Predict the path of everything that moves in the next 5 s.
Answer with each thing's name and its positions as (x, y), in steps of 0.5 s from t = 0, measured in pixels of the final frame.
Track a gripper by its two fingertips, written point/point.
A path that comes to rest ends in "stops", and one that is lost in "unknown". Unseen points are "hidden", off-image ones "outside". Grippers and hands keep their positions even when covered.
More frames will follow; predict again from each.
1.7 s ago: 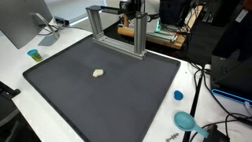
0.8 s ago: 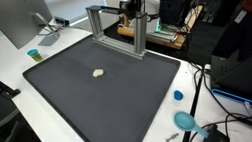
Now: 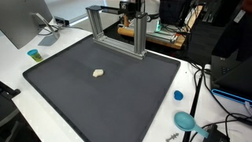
gripper: outside outside outside/(130, 1) outside/(130, 1) (119, 3)/(130, 6) (120, 6)/(129, 8) (120, 6)/(129, 7) stops

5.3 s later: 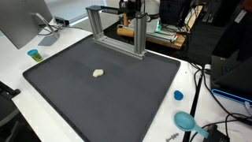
wooden dough roller: (126, 26) (126, 26) (125, 26) (122, 26) (112, 30) (109, 32) (107, 38) (104, 47) (102, 54) (102, 58) (101, 60)
gripper: (121, 5)/(128, 5) (122, 5)/(128, 6) (122, 5)/(128, 6) (119, 5)/(125, 6) (108, 8)/(113, 9) (105, 9)/(111, 11) (108, 12)/(114, 14) (103, 24)/(108, 27) (99, 33)/(103, 36) (99, 38)/(101, 42) (98, 41)/(100, 45)

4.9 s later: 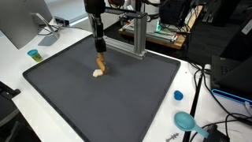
wooden dough roller: (101, 60) (100, 63) (97, 64) (97, 64) (97, 64) (97, 65) (96, 65) (96, 66) (95, 66) (91, 68) (87, 69)
gripper: (98, 40)/(100, 44) (96, 44)/(97, 48) (94, 44)/(94, 49) (95, 45)/(96, 49) (97, 46)/(98, 50) (92, 45)/(92, 49) (94, 46)/(94, 51) (94, 46)/(94, 51) (92, 47)/(92, 52) (89, 48)/(89, 53) (85, 50)/(83, 56)

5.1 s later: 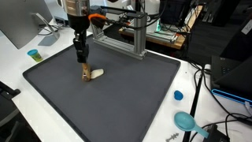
wooden dough roller: (85, 69) (82, 60) (90, 64) (94, 66) (96, 66) (97, 64) (97, 60) (87, 44) (96, 47) (96, 49) (97, 52)
gripper: (83, 50)/(82, 55) (79, 38)/(78, 43) (90, 45)/(90, 49) (92, 48)/(92, 52) (94, 47)/(95, 51) (96, 46)/(98, 50) (92, 42)/(94, 46) (80, 18)/(85, 20) (90, 22)/(98, 24) (88, 27)/(98, 29) (86, 35)/(95, 34)

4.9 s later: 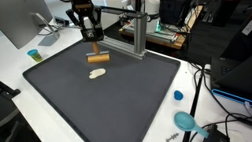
wooden dough roller: (97, 52) (98, 54) (101, 56) (95, 57) (98, 58) (98, 60) (98, 61) (98, 62) (98, 63) (94, 63) (91, 63)
gripper: (87, 34)/(96, 33) (87, 37)/(96, 36) (90, 40)/(98, 37) (85, 41)/(94, 39) (89, 43)/(97, 41) (89, 46)/(98, 44) (89, 47)/(98, 45) (88, 47)/(96, 45) (87, 49)/(96, 47) (81, 47)/(90, 45) (83, 49)/(91, 47)

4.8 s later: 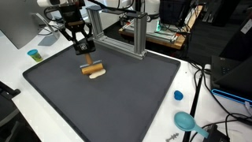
wooden dough roller: (90, 63) (93, 64) (97, 66) (96, 64) (90, 58) (94, 62) (98, 64) (98, 64) (95, 61) (91, 53) (90, 38)
gripper: (80, 48)/(88, 46) (84, 50)/(92, 48) (87, 52)/(96, 50) (89, 52)/(97, 50) (78, 40)/(87, 38) (84, 44)/(93, 42) (90, 50)/(99, 48) (90, 49)/(98, 48) (88, 47)/(97, 46) (78, 39)/(87, 38) (66, 0)/outside

